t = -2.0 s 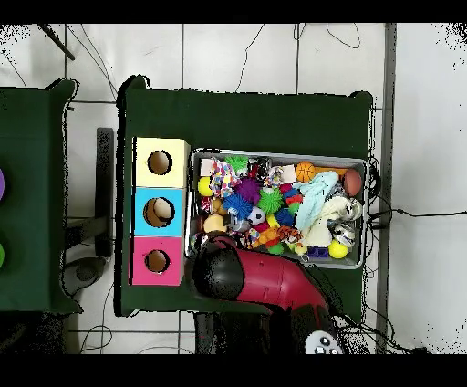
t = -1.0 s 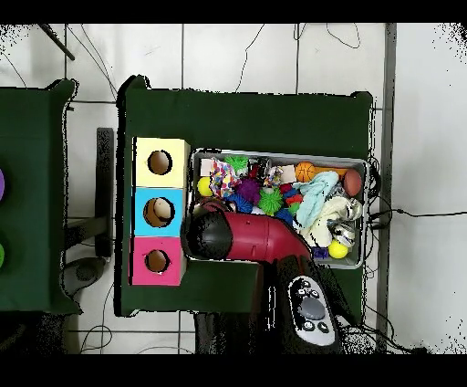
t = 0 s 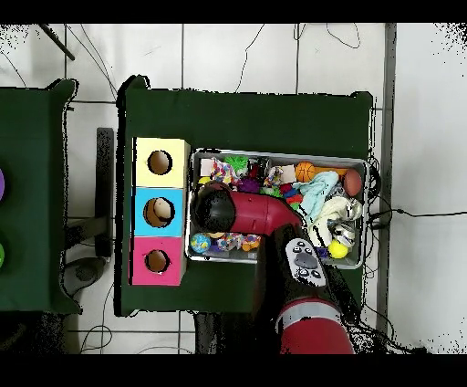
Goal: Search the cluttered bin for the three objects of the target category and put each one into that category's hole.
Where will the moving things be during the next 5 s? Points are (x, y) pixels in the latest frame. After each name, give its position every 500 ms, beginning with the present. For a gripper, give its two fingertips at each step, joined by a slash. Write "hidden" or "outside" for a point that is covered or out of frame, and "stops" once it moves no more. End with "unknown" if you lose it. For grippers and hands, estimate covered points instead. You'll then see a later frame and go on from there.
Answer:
multicolored polka-dot cloth: (223, 178) (225, 180) (226, 180) (229, 178) (219, 175) (205, 178) (180, 193) (151, 223) (134, 256) (124, 221) (125, 204)
gripper: (210, 187)/(224, 186) (213, 187)/(224, 187) (220, 186)/(220, 186) (218, 181)/(218, 181) (204, 179)/(204, 179) (186, 181)/(186, 181) (154, 201)/(154, 201) (126, 241)/(126, 241) (102, 271)/(102, 271) (95, 237)/(95, 237) (97, 209)/(97, 209)

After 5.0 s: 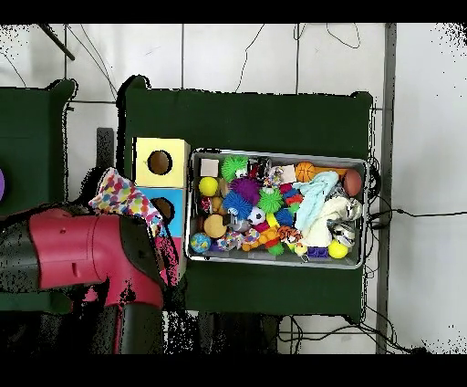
multicolored polka-dot cloth: (125, 204) (118, 177) (120, 161) (157, 155) (174, 157) (171, 161) (167, 158) (171, 161) (170, 160) (165, 159) (182, 165)
gripper: (97, 209)/(97, 209) (86, 181)/(86, 181) (107, 166)/(107, 166) (165, 147)/(165, 147) (179, 159)/(179, 159) (169, 165)/(169, 165) (163, 158)/(163, 158) (154, 157)/(172, 160) (153, 157)/(170, 160) (143, 160)/(161, 163) (119, 175)/(138, 177)

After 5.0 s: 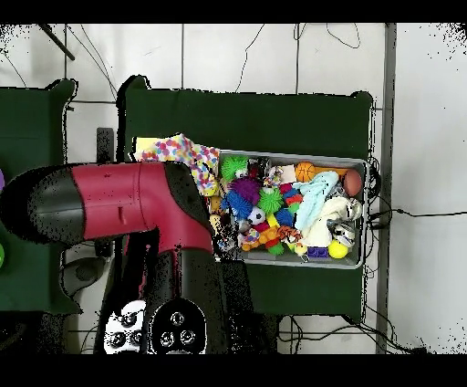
gripper: (119, 175)/(138, 177) (117, 164)/(138, 166) (135, 137)/(155, 140) (149, 140)/(158, 142) (154, 143)/(154, 143) (157, 143)/(157, 143) (163, 154)/(163, 154) (168, 158)/(168, 158) (168, 164)/(168, 164) (167, 170)/(167, 170) (163, 171)/(163, 171)

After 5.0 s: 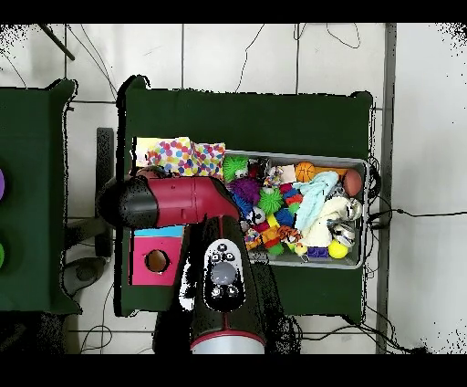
gripper: (164, 171)/(164, 171) (154, 173)/(154, 173) (154, 175)/(154, 175) (155, 174)/(155, 174) (157, 172)/(157, 172) (158, 171)/(158, 171) (157, 171)/(157, 171) (151, 168)/(151, 168) (153, 162)/(153, 162) (166, 159)/(166, 159) (166, 163)/(166, 163)

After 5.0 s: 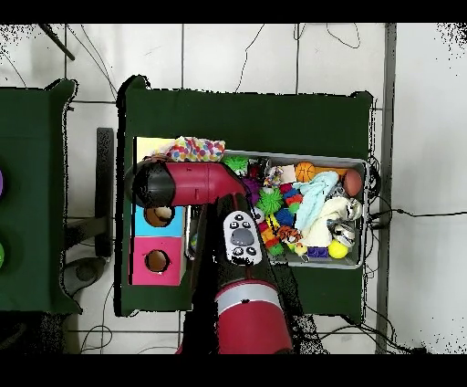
gripper: (166, 164)/(166, 164) (164, 163)/(164, 163) (158, 161)/(158, 161) (157, 162)/(157, 162) (155, 164)/(155, 164) (151, 164)/(151, 164) (146, 161)/(146, 161) (146, 163)/(146, 163) (159, 162)/(159, 162) (172, 154)/(172, 154) (170, 152)/(170, 152)

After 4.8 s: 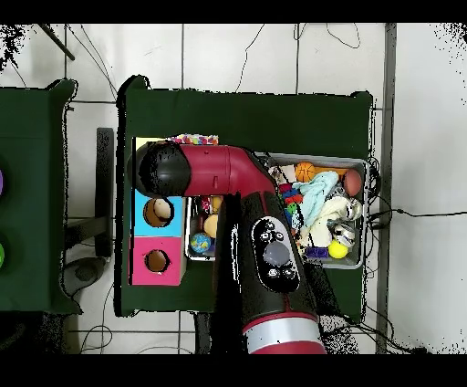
gripper: (172, 153)/(172, 153) (167, 153)/(167, 153) (171, 152)/(171, 152) (178, 147)/(178, 147) (175, 151)/(175, 151) (175, 154)/(175, 154) (175, 154)/(175, 154) (164, 154)/(164, 154) (152, 160)/(152, 160) stops

